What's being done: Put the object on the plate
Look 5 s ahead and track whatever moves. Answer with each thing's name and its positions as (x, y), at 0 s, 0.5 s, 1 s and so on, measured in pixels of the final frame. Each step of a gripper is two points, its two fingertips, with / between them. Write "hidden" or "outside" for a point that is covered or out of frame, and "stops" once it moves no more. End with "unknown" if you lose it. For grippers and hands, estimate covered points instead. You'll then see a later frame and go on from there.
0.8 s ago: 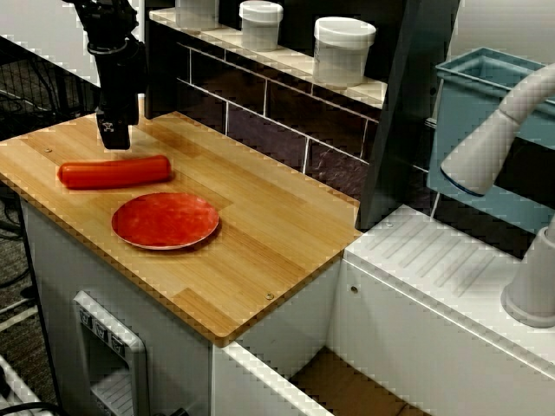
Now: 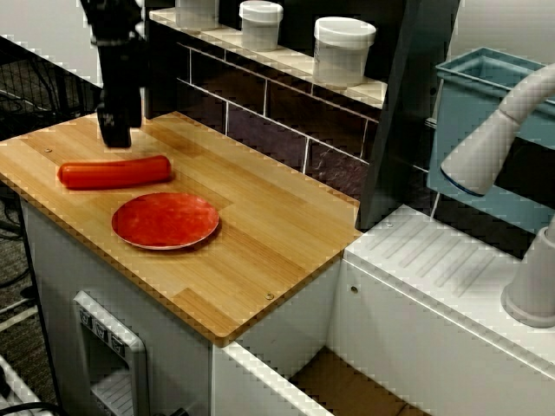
red sausage: (115, 173) (115, 173) (115, 173) (115, 173) (115, 172) (115, 171) (105, 170) (111, 148) (122, 145) (130, 170) (145, 180)
black robot gripper: (118, 145)/(131, 124) (118, 120)/(130, 98) (95, 158)/(107, 129) (111, 152)/(118, 126) (113, 165)/(118, 144) (115, 178)/(119, 162) (104, 182)/(108, 166) (106, 161)/(111, 145) (114, 160)/(120, 143) (118, 187)/(128, 169) (133, 197)/(145, 178)

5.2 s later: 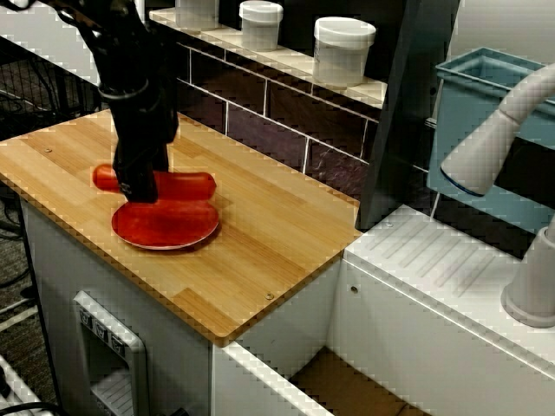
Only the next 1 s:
red sausage: (154, 184) (157, 200) (156, 205)
black robot gripper: (142, 200)/(155, 181) (149, 210)/(165, 182) (144, 214)/(162, 180)

